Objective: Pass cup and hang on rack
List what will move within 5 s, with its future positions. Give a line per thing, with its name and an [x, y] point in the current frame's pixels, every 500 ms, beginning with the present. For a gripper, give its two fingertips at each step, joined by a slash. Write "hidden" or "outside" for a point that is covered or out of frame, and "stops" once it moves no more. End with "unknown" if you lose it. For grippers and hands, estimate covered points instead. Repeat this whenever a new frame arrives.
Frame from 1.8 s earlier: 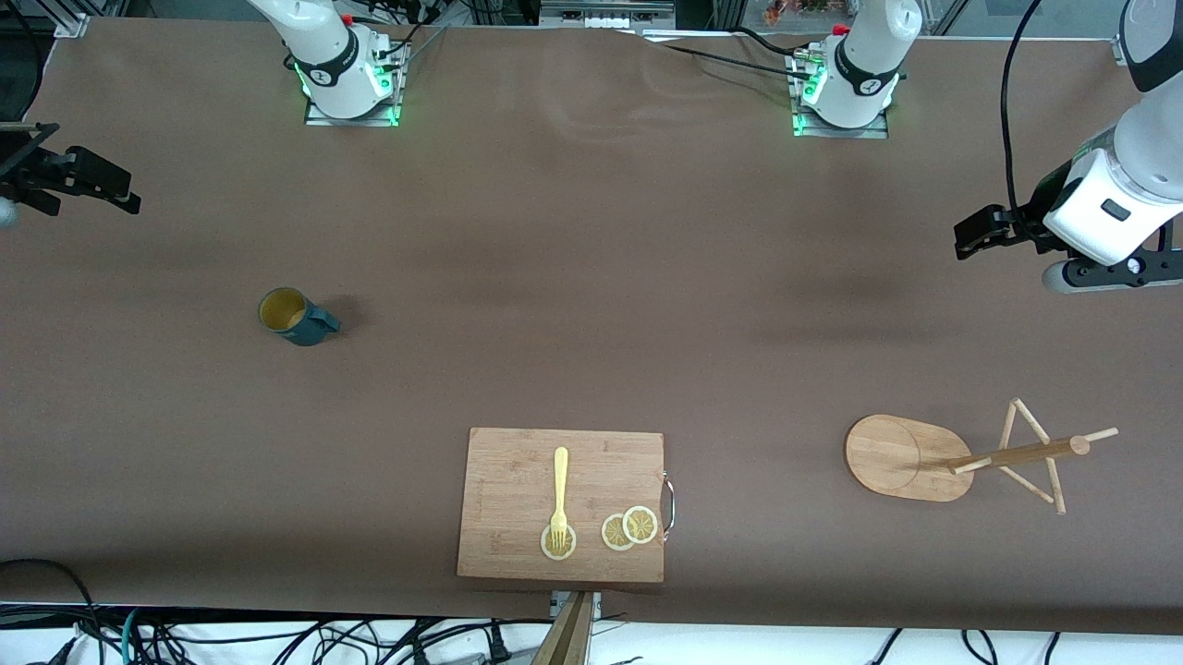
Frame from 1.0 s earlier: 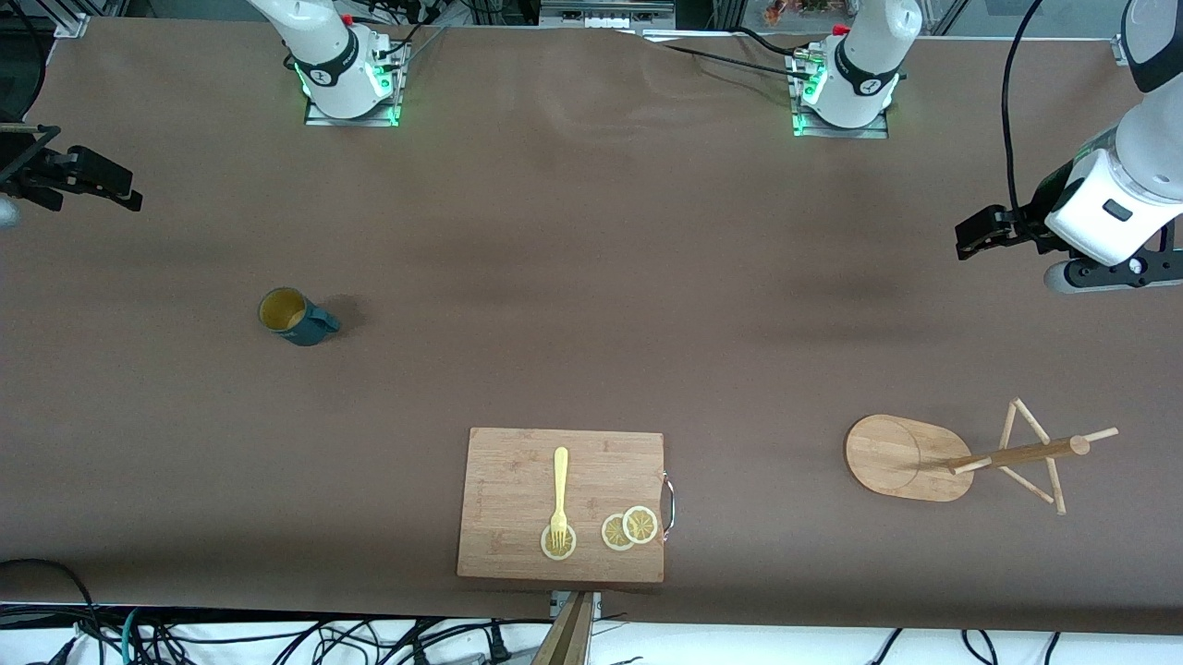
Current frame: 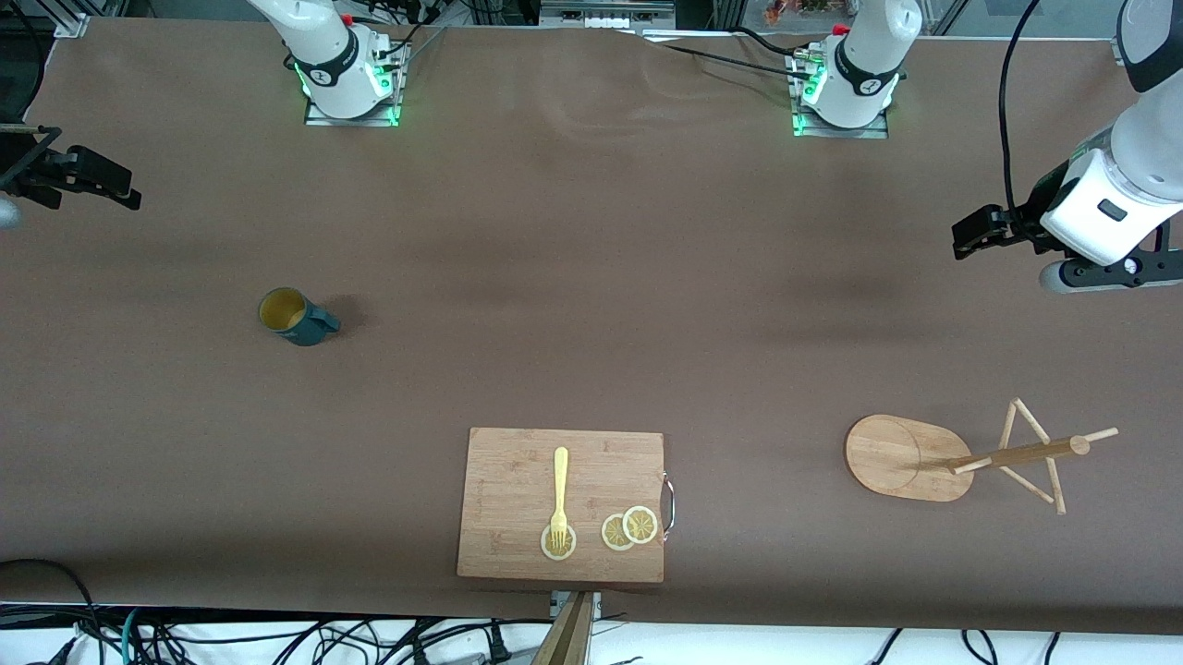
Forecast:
teal cup with yellow inside: [296, 316] [296, 316] [296, 316] [296, 316] [296, 316] [296, 316] [295, 314] [369, 306] [496, 296] [591, 294] [631, 301]
robot's left gripper: [959, 251]/[1031, 245] [959, 251]/[1031, 245] [959, 251]/[1031, 245] [959, 251]/[1031, 245] [960, 250]/[1033, 245] [946, 244]/[1016, 243] [934, 250]/[1001, 250] [907, 266]/[973, 266] [887, 286]/[947, 283] [856, 293]/[906, 298] [833, 272]/[870, 297]
robot's right gripper: [62, 202]/[135, 202] [74, 205]/[145, 206] [102, 195]/[169, 196] [157, 296]/[216, 296] [217, 303]/[262, 311] [248, 302]/[276, 307] [264, 306]/[267, 306] [293, 303]/[296, 303] [451, 286]/[454, 287] [586, 285]/[588, 285] [601, 290]/[603, 290]

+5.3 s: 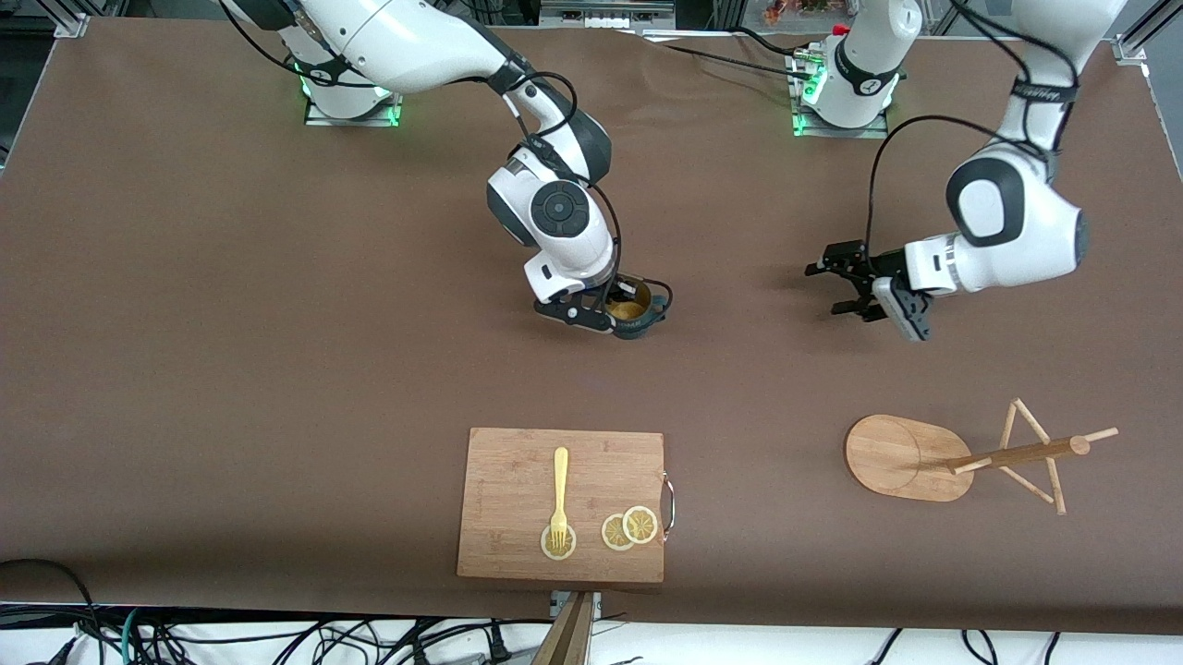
teal cup with yellow inside: [632, 308] [632, 310] [632, 310] [632, 310] [632, 310] [632, 310] [630, 312] [642, 321] [704, 327] [794, 300] [869, 271]
robot's left gripper: [807, 272]/[832, 307] [754, 279]/[767, 320] [714, 296]/[720, 342] [698, 298]/[702, 347] [665, 289]/[668, 336] [656, 291]/[658, 339] [648, 309]/[649, 330] [654, 321]/[655, 331] [732, 337]/[734, 348] [828, 295]/[828, 306] [885, 269]/[880, 280]
robot's right gripper: [607, 298]/[609, 298] [598, 301]/[626, 309] [504, 305]/[559, 318] [322, 304]/[387, 312] [222, 301]/[290, 303] [85, 245]/[154, 252] [77, 223]/[150, 226] [65, 211]/[140, 213] stops

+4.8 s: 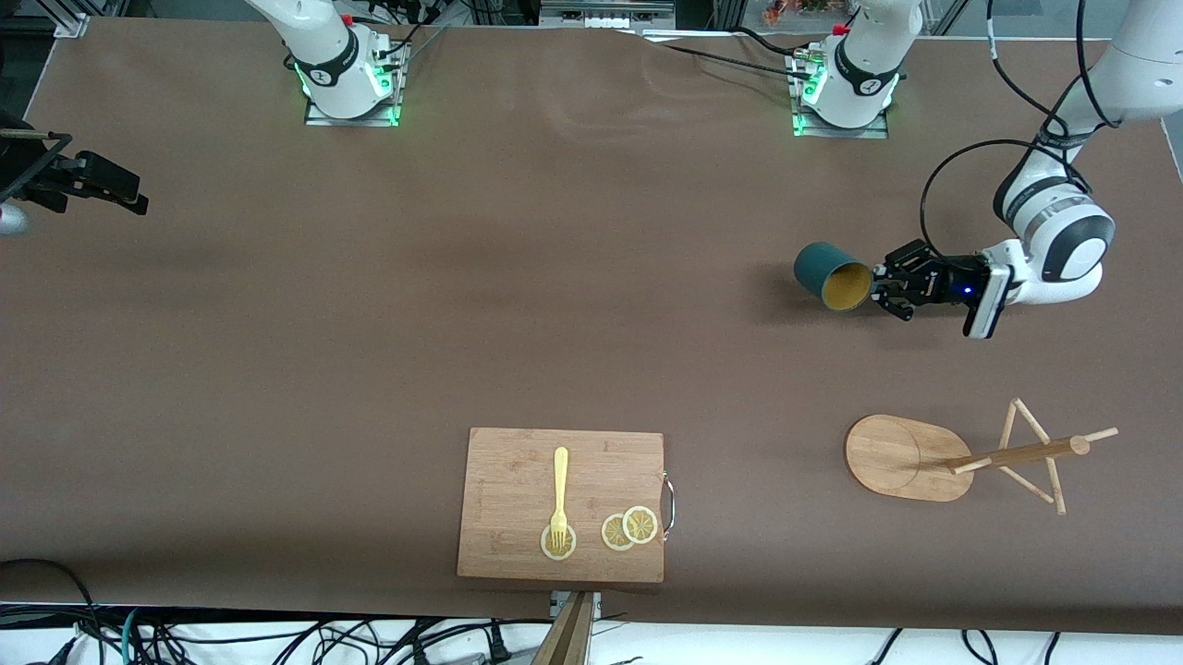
teal cup with yellow inside: [834, 275] [906, 270] [944, 287] [966, 319] [986, 349] [1005, 375] [1006, 401] [1007, 410] stops
robot's left gripper: [856, 279]/[854, 290] [933, 276]/[926, 286] [963, 289]/[954, 296] [983, 318]/[972, 323] [1007, 344]/[996, 346] [1025, 368]/[1014, 370] [1024, 390]/[1013, 391] [1031, 406]/[1020, 407] [1027, 408]/[1016, 408] [1037, 408]/[1014, 408] [1063, 405]/[1010, 407]

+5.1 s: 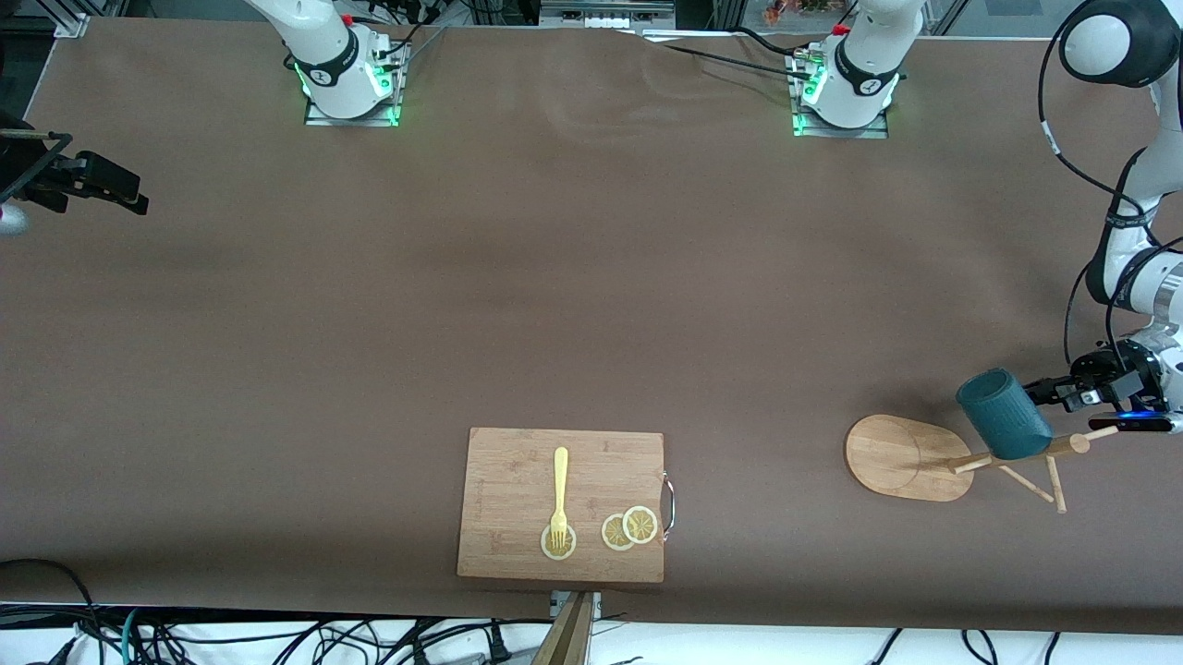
robot's left gripper: [1063, 405]/[1010, 407] [1076, 395]/[1025, 400] [1088, 362]/[1045, 372] [1107, 314]/[1080, 334] [1177, 224]/[1161, 254] outside [1157, 129]/outside [1063, 112]/[1129, 132] [998, 130]/[1068, 139] [970, 208]/[1036, 216] [980, 237]/[1052, 248]

